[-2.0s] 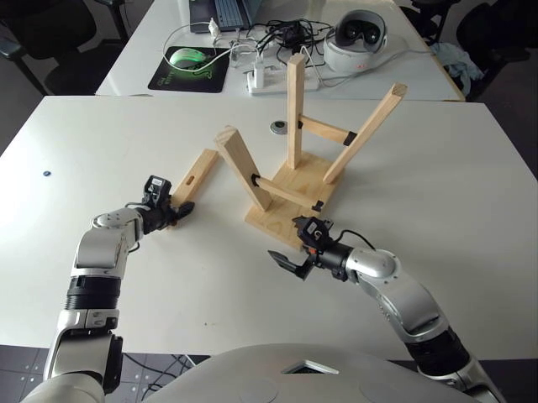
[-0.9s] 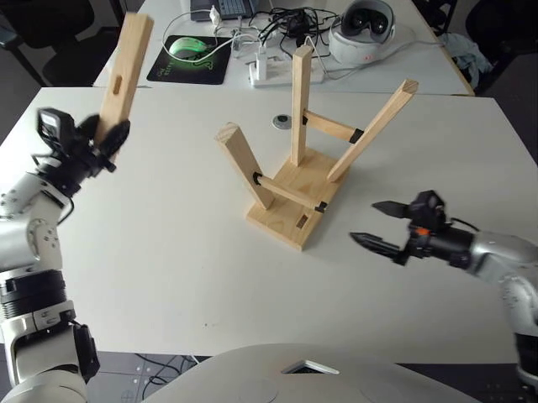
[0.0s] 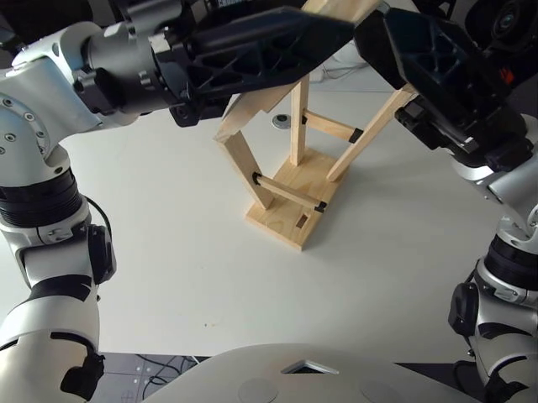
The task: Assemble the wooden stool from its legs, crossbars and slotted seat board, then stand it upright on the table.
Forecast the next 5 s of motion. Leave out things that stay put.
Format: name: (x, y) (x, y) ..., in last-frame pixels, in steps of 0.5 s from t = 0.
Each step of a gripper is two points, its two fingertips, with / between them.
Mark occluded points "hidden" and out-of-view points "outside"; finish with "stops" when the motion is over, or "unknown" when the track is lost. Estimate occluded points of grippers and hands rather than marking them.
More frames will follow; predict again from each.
wooden leg with slot: (307, 40) (294, 40) (344, 55) (356, 67) (352, 70) (353, 75) (390, 95) (415, 171) (393, 162) (367, 171) (363, 179)
left gripper: (315, 13)/(355, 29) (279, 18)/(313, 52) (290, 75)/(316, 109) (302, 86)/(326, 123) (298, 92)/(321, 126) (302, 81)/(310, 120) (233, 36)/(250, 86) (217, 38)/(224, 77) (226, 39)/(231, 79) (229, 40)/(239, 81) (228, 39)/(237, 78)
right gripper: (385, 10)/(355, 21) (452, 4)/(380, 17) (489, 0)/(410, 6) (437, 0)/(393, 21) (415, 0)/(389, 21) (382, 17)/(368, 46) (390, 70)/(375, 71) (407, 161)/(401, 154) (379, 158)/(385, 148) (348, 171)/(360, 157) (342, 184)/(355, 165)

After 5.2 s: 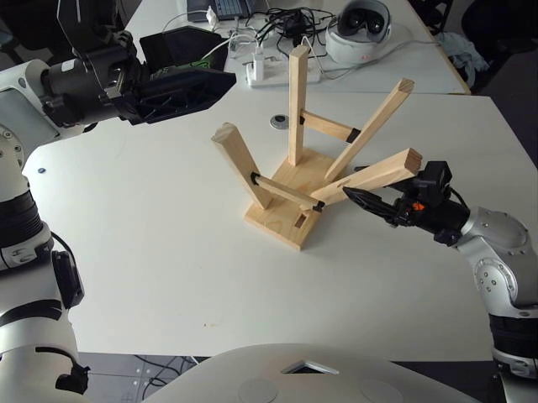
wooden leg with slot: (363, 181) (367, 180) (369, 187) (367, 196) (359, 197) (353, 196) (349, 192) (344, 186) (340, 181) (335, 178) (331, 175)
partly assembled wooden stool: (299, 164) (298, 161) (298, 161) (299, 161) (300, 161) (299, 160) (299, 157) (298, 154) (297, 153) (296, 151) (296, 148)
left gripper: (227, 38)/(236, 77) (225, 37)/(233, 75) (220, 38)/(228, 75) (212, 42)/(222, 78) (208, 42)/(221, 81) (203, 45)/(222, 84) (198, 50)/(219, 86) (196, 52)/(222, 88) (196, 52)/(227, 89) (213, 65)/(257, 99) (260, 81)/(290, 106)
right gripper: (342, 188)/(355, 168) (350, 183)/(362, 168) (353, 189)/(364, 175) (348, 200)/(360, 183) (338, 205)/(350, 184) (331, 207)/(342, 184) (327, 204)/(338, 181) (324, 199)/(335, 176) (321, 196)/(333, 173) (317, 192)/(330, 170) (312, 187)/(325, 166)

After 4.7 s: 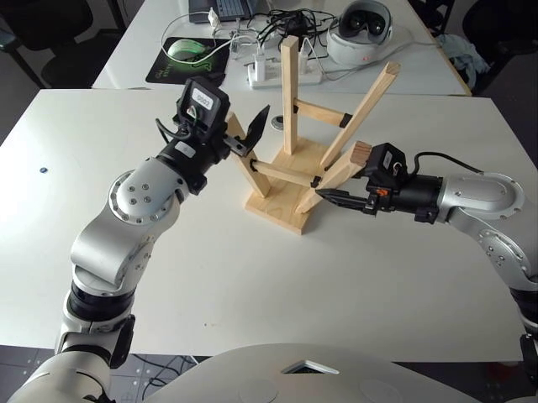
wooden leg with slot: (334, 177) (330, 173) (327, 172) (325, 171) (323, 169) (322, 169) stops
left gripper: (225, 74)/(270, 105) (283, 86)/(303, 107) (287, 111)/(305, 124) (288, 136)/(303, 145) (283, 140)/(294, 151) (296, 81)/(302, 85) (274, 154)/(280, 160) (291, 92)/(296, 97) (291, 168)/(296, 173) (285, 187)/(289, 191) (258, 111)/(261, 115)
right gripper: (315, 191)/(328, 169) (310, 185)/(323, 164) (308, 184)/(320, 163) (306, 183)/(318, 162) (304, 181)/(317, 161) (302, 181)/(315, 160) stops

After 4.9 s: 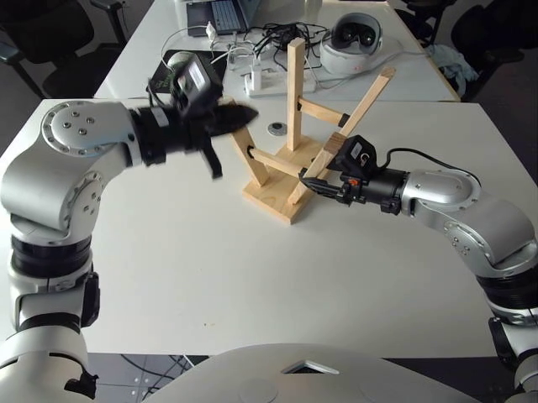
wooden leg with slot: (319, 168) (317, 169) (315, 169) (312, 169) (317, 160) (318, 155) (317, 155) (322, 156) (325, 158) (330, 163) (334, 171)
partly assembled wooden stool: (293, 146) (292, 145) (290, 145) (287, 146) (287, 143) (285, 141) (284, 141) (289, 142) (287, 144) (284, 149) (280, 156)
left gripper: (255, 109)/(258, 113) (270, 116)/(273, 120) (285, 123)/(288, 127) (303, 92)/(307, 96) (183, 37)/(189, 42) (122, 45)/(127, 49) (166, 75)/(171, 79) (210, 92)/(215, 95) (203, 92)/(208, 95) (169, 71)/(173, 75) (146, 58)/(150, 62)
right gripper: (299, 179)/(312, 160) (298, 180)/(310, 160) (296, 180)/(309, 160) (293, 182)/(306, 161) (300, 174)/(311, 154) (303, 169)/(311, 149) (302, 169)/(310, 149) (308, 171)/(315, 150) (310, 173)/(316, 152) (317, 179)/(319, 158) (322, 189)/(321, 166)

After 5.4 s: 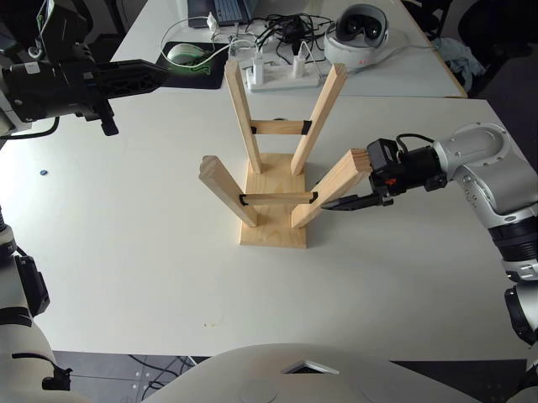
wooden leg with slot: (333, 187) (329, 198) (329, 198) (329, 198) (327, 197) (327, 198) (322, 200) stops
partly assembled wooden stool: (272, 170) (272, 169) (272, 169) (272, 169) (272, 169) (272, 169) (277, 167) (277, 167) (279, 166) stops
left gripper: (166, 70)/(170, 74) (168, 72)/(171, 76) (93, 52)/(97, 57) (171, 51)/(177, 55) (256, 94)/(260, 98) (255, 103)/(258, 107) (266, 106)/(269, 110) (257, 106)/(261, 110) (258, 113)/(261, 118) (258, 121)/(261, 125) (254, 124)/(258, 128)
right gripper: (320, 207)/(317, 183) (321, 240)/(319, 201) (368, 139)/(379, 123) (393, 53)/(397, 49) (329, 118)/(333, 113) (450, 0)/(458, 0) (397, 0)/(403, 0) (298, 97)/(303, 92) (287, 106)/(291, 101) (275, 114)/(279, 109) (291, 94)/(295, 89)

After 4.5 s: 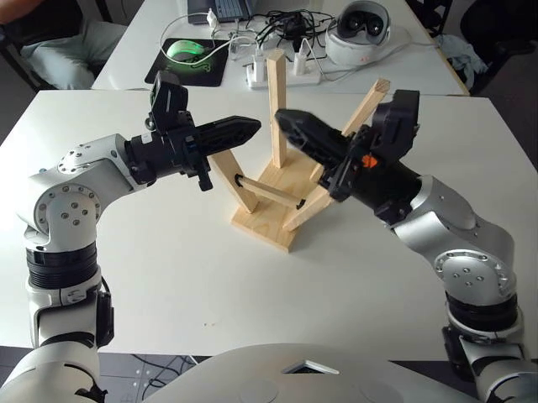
wooden leg with slot: (319, 200) (320, 198) (321, 197) (322, 195) (324, 191) (325, 188) (328, 182) (342, 152) (360, 136) stops
partly assembled wooden stool: (281, 165) (282, 163) (283, 162) (283, 161) (284, 159) (284, 157) (286, 153) (291, 137) (300, 131) stops
left gripper: (258, 121)/(261, 125) (254, 124)/(258, 128) (250, 128)/(254, 132) (238, 135)/(242, 139) (190, 156)/(198, 163) (155, 175)/(168, 187) (165, 185)/(190, 206) (165, 183)/(198, 210) (166, 180)/(199, 208) (163, 176)/(195, 204) (178, 168)/(205, 199)
right gripper: (275, 114)/(279, 109) (291, 94)/(295, 89) (307, 75)/(311, 70) (322, 73)/(327, 67) (337, 146)/(342, 134) (340, 208)/(347, 189) (306, 214)/(324, 182) (319, 173)/(352, 144) (333, 172)/(366, 142) (339, 228)/(361, 197) (287, 217)/(319, 188)

